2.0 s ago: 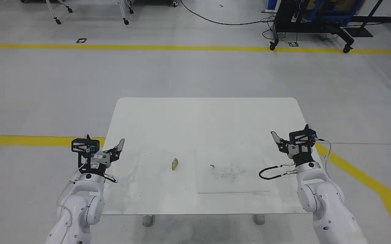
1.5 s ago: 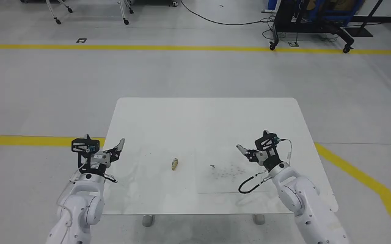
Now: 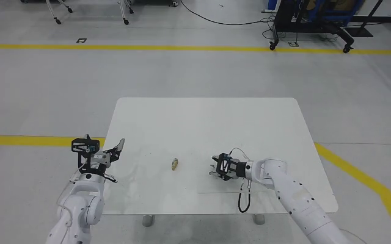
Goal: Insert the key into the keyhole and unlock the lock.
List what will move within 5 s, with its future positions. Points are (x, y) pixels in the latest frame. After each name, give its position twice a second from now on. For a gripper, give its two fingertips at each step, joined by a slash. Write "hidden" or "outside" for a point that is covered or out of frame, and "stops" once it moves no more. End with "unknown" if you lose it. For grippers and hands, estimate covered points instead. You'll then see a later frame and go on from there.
small silver key: (213, 166) (212, 166) (218, 157) (214, 157) (212, 156) (212, 155) (216, 150) (214, 152) (214, 153) (215, 151) (216, 148)
clear plastic sheet: (231, 170) (231, 170) (235, 163) (231, 164) (228, 164) (228, 165) (230, 162) (228, 165) (226, 169) (225, 174) (225, 177)
robot's left gripper: (87, 136)/(127, 140) (87, 136)/(127, 140) (87, 136)/(127, 140) (110, 139)/(145, 147) (171, 139)/(196, 162) (177, 147)/(201, 171) (180, 147)/(203, 172) (174, 138)/(200, 161) (178, 132)/(202, 155) (183, 133)/(206, 156) (162, 116)/(192, 133)
robot's right gripper: (210, 176)/(214, 158) (210, 166)/(210, 166) (216, 155)/(216, 155) (212, 156)/(212, 156) (209, 153)/(209, 153) (210, 152)/(210, 152) (214, 147)/(214, 147) (212, 149)/(212, 149) (211, 151)/(211, 150) (212, 149)/(213, 149) (215, 145)/(215, 145)

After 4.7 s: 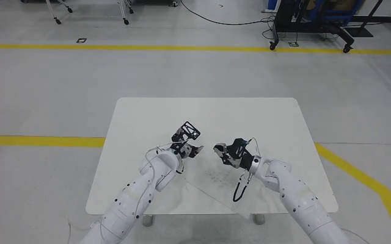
small silver key: (215, 150) (217, 147) (221, 138) (222, 132) (209, 138) (202, 141) stops
robot's left gripper: (180, 127)/(204, 149) (159, 120)/(187, 138) (168, 125)/(188, 131) (180, 129)/(174, 125) (189, 135)/(189, 140) (198, 139)/(200, 142) (201, 142)/(202, 144) (200, 141)/(200, 141) (197, 137)/(200, 140) (199, 139)/(199, 139) (200, 140)/(200, 140)
robot's right gripper: (213, 148)/(213, 148) (216, 145)/(216, 144) (219, 137)/(219, 136) (226, 128)/(226, 128) (212, 133)/(212, 133) (205, 135)/(205, 135) (204, 136)/(204, 136) (204, 137)/(204, 137) stops

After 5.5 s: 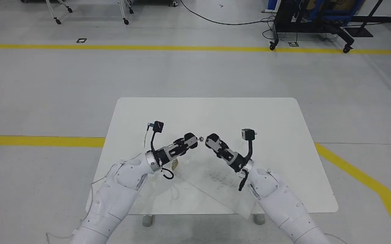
small silver key: (200, 139) (197, 141) (202, 155) (204, 158) (204, 158) (206, 156) (213, 151) (220, 147) stops
robot's left gripper: (197, 138)/(197, 138) (195, 135)/(195, 135) (201, 153)/(201, 153) (203, 156)/(203, 156) (203, 155)/(203, 155) (203, 155)/(203, 155) (197, 153)/(198, 153) (168, 146)/(188, 162) (165, 159)/(182, 180) (172, 161)/(180, 171) (177, 163)/(177, 163)
robot's right gripper: (209, 141)/(208, 137) (210, 142)/(210, 138) (212, 153)/(210, 152) (205, 154)/(205, 154) (205, 156)/(204, 157) (204, 158)/(204, 158) (223, 147)/(223, 147) stops

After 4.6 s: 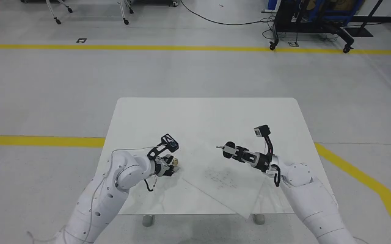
small silver key: (220, 147) (220, 147) (220, 147) (220, 147) (220, 147) (220, 147) (217, 140) (214, 132) (209, 130) (202, 133) (198, 134)
brass padlock: (175, 163) (175, 163) (177, 164) (180, 164) (180, 166) (172, 133) (179, 131) (186, 131) (190, 130) (190, 128) (190, 127)
robot's left gripper: (171, 161)/(180, 170) (176, 162)/(177, 163) (179, 162)/(180, 163) (179, 160)/(183, 165) (182, 163)/(182, 163) (172, 128)/(172, 128) (184, 132)/(184, 132) (192, 126)/(192, 125) (189, 125)/(189, 125) (195, 123)/(195, 123) (192, 122)/(192, 122)
robot's right gripper: (223, 147)/(223, 147) (223, 147)/(223, 147) (223, 147)/(223, 147) (223, 147)/(223, 147) (223, 147)/(223, 147) (223, 147)/(223, 147) (216, 141)/(216, 141) (215, 129)/(215, 129) (208, 129)/(208, 129) (202, 136)/(202, 136) (199, 134)/(199, 134)

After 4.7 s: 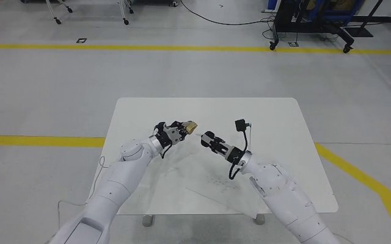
robot's right gripper: (201, 135)/(202, 135) (198, 132)/(199, 132) (200, 129)/(200, 129) (200, 129)/(200, 129) (198, 127)/(198, 127) (196, 130)/(196, 130) (197, 130)/(197, 130) (199, 129)/(199, 128) (197, 134)/(197, 133) (199, 133)/(199, 133) (195, 135)/(195, 135)

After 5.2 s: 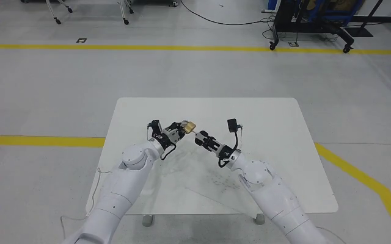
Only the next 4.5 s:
robot's right gripper: (196, 134)/(196, 134) (196, 133)/(196, 133) (196, 133)/(196, 133) (195, 131)/(197, 133) (207, 126)/(208, 129) (203, 133)/(199, 132) (199, 133)/(197, 133) (198, 134)/(197, 136) (198, 133)/(195, 139) (198, 132)/(196, 136)

